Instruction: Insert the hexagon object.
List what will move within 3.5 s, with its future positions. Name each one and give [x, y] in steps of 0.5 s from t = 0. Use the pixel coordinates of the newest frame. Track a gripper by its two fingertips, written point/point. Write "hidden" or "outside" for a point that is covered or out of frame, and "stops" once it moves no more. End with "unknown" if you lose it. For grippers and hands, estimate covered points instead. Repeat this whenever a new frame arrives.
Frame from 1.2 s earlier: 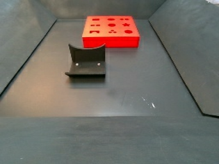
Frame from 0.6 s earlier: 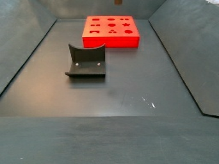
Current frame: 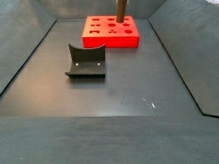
brown hexagonal peg: [121, 9] [129, 15] [132, 18] [131, 19] [131, 21] [132, 23] [133, 25] [134, 27]
red block with shaped holes: [111, 32] [111, 32] [111, 32] [111, 32] [111, 32] [113, 32] [114, 32] [116, 31]
robot gripper: [117, 3]/[128, 4] [124, 11]/[134, 12] [127, 15]/[137, 15] [127, 16]/[137, 16] [127, 18]/[137, 18] [128, 20]/[138, 21] [129, 23]/[138, 23] [130, 25]/[139, 25]

